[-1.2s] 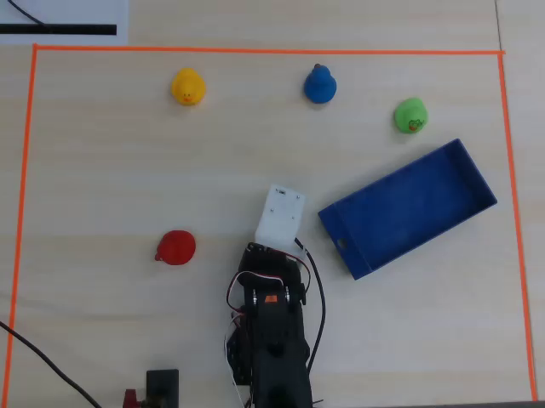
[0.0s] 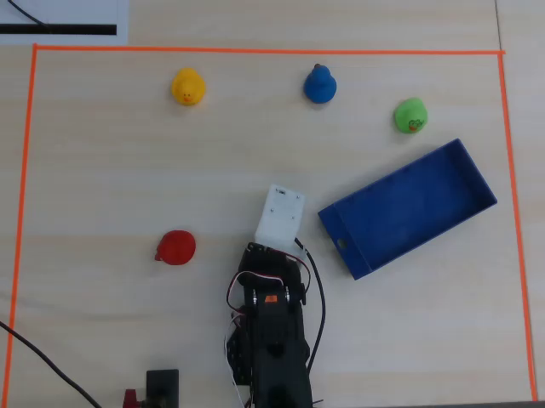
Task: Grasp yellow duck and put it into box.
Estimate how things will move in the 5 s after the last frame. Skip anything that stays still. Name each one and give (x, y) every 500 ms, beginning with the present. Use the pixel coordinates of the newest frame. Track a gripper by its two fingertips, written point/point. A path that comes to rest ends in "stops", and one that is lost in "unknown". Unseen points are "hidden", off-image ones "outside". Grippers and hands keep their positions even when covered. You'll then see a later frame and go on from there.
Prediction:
gripper: (265, 251)/(265, 251) (265, 251)/(265, 251) (265, 251)/(265, 251) (265, 251)/(265, 251) (264, 225)/(259, 224) (244, 159)/(196, 150) (229, 102)/(177, 109) (204, 98)/(155, 108) (205, 81)/(158, 86) (204, 81)/(159, 85) (202, 76)/(163, 78)

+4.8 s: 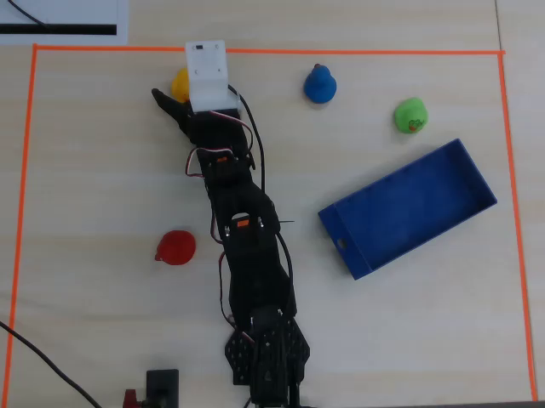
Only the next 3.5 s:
yellow rubber duck: (188, 87) (197, 86) hidden hidden hidden (425, 214) stops
gripper: (204, 81)/(159, 84) (202, 75)/(198, 75) (310, 66)/(306, 65) (449, 182)/(446, 179) (447, 191)/(420, 167) (323, 124)/(323, 124) (265, 174)/(265, 174) (266, 243)/(266, 243)

